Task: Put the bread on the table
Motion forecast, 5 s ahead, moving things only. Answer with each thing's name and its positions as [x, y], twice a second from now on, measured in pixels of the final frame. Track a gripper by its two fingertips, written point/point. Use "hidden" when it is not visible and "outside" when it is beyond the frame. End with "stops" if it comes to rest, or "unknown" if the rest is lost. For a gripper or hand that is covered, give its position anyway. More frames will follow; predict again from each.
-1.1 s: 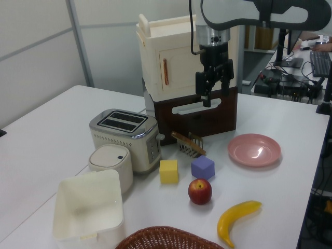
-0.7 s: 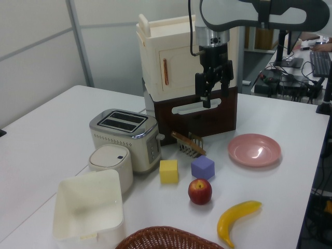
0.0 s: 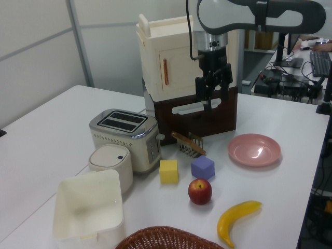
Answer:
gripper: [225, 100]/[209, 112] [222, 106]/[207, 118] [218, 111]/[204, 124] [215, 123]/[201, 138] [221, 154]/[208, 175] [231, 178]/[222, 203] [237, 186]/[229, 213] [226, 195]/[212, 221] [222, 216]/[202, 241] [227, 229]/outside [224, 248]/outside

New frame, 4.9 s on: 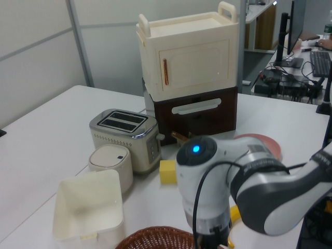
striped bread roll: hidden hidden hidden hidden hidden hidden [183, 242] [177, 207] [172, 189] [182, 200] [178, 216]
gripper: [223, 245]/outside outside outside outside outside outside [189, 243]/[187, 247] [181, 205]/[178, 208] [175, 187]/[172, 190] [177, 183]/[168, 191] [185, 164]/[165, 181]

